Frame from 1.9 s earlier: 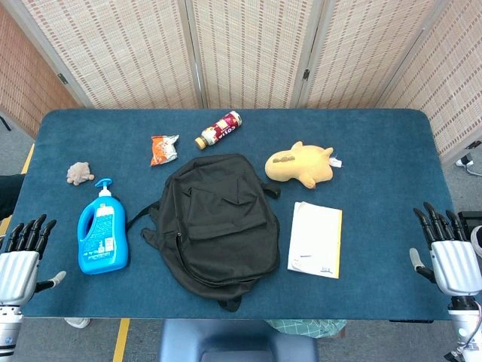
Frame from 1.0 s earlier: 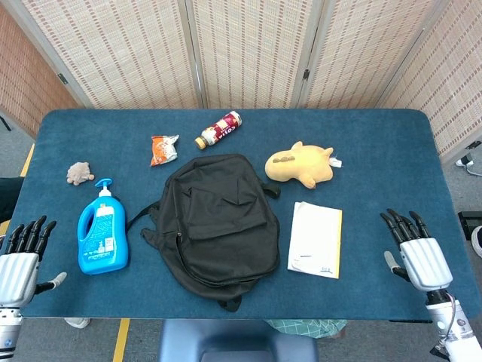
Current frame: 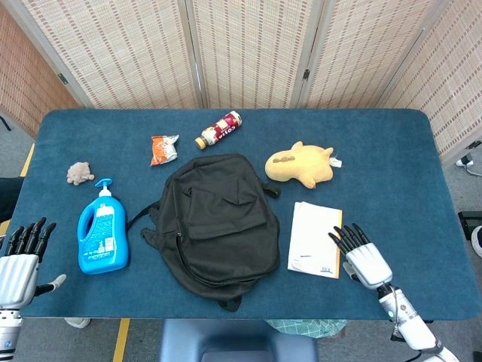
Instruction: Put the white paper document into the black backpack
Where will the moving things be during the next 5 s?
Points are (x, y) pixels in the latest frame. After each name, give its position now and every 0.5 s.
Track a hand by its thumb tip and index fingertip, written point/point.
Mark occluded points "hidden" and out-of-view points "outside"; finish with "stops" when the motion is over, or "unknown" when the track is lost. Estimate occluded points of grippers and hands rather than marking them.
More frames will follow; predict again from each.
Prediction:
white paper document: (316, 240) (316, 240) (315, 240) (314, 240) (313, 238) (305, 232) (300, 231) (301, 231) (303, 233) (305, 232) (310, 227)
left robot hand: (65, 276)/(56, 223) (66, 276)/(57, 223) (67, 276)/(58, 224) (68, 277)/(59, 224) (69, 278)/(60, 224) (67, 277)/(58, 225) (68, 277)/(59, 225) (70, 277)/(62, 225) (72, 277)/(64, 224) (74, 275)/(67, 223) (79, 270)/(76, 218)
right robot hand: (344, 263)/(329, 233) (341, 261)/(326, 233) (338, 260)/(323, 233) (336, 258)/(322, 233) (334, 254)/(319, 229) (324, 247)/(307, 221) (312, 246)/(292, 221) (311, 248)/(296, 231) (313, 248)/(304, 239) (318, 247)/(313, 240) (325, 243)/(323, 237)

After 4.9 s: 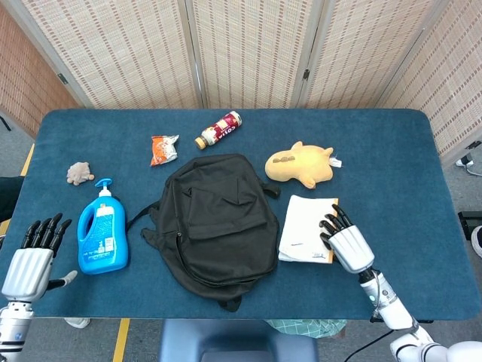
white paper document: (309, 229) (316, 220) (312, 209) (311, 208) (313, 210) (314, 211) (310, 217) (287, 248) (258, 279) (236, 266) (223, 249)
left robot hand: (76, 272)/(72, 220) (92, 263)/(96, 211) (133, 266)/(151, 224) (176, 274)/(198, 239) (196, 275)/(215, 242) (208, 270)/(223, 241) (211, 246)/(219, 228) (205, 210)/(207, 195) (201, 186)/(197, 167) (199, 186)/(196, 167) (196, 185)/(193, 166)
right robot hand: (323, 244)/(322, 238) (332, 238)/(330, 230) (332, 233)/(328, 223) (331, 235)/(326, 225) (333, 236)/(327, 226) (334, 237)/(329, 227) (332, 244)/(328, 235) (314, 270)/(309, 264) (281, 288)/(277, 286) (255, 268)/(250, 269) (234, 250)/(233, 252)

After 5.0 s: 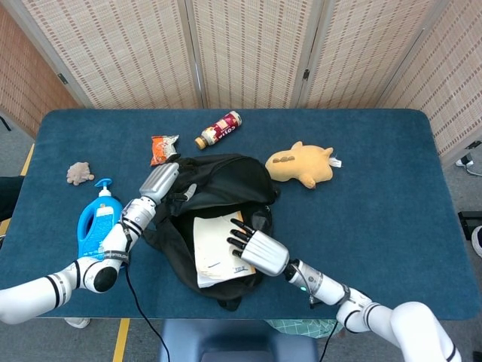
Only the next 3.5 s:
white paper document: (223, 249) (214, 234) (216, 228) (219, 223) (220, 224) hidden hidden hidden
left robot hand: (196, 185)/(193, 166) (194, 183)/(191, 164) (193, 183)/(191, 164) (192, 184)/(191, 164) (193, 188)/(195, 169) (192, 203)/(195, 173) (154, 208)/(156, 176) (126, 209)/(127, 178)
right robot hand: (234, 250)/(233, 252) (222, 237)/(221, 239) (223, 233)/(221, 232) (223, 232)/(214, 222) (240, 238)/(227, 220) (302, 251)/(283, 226) (343, 249)/(330, 210) (362, 244)/(355, 197)

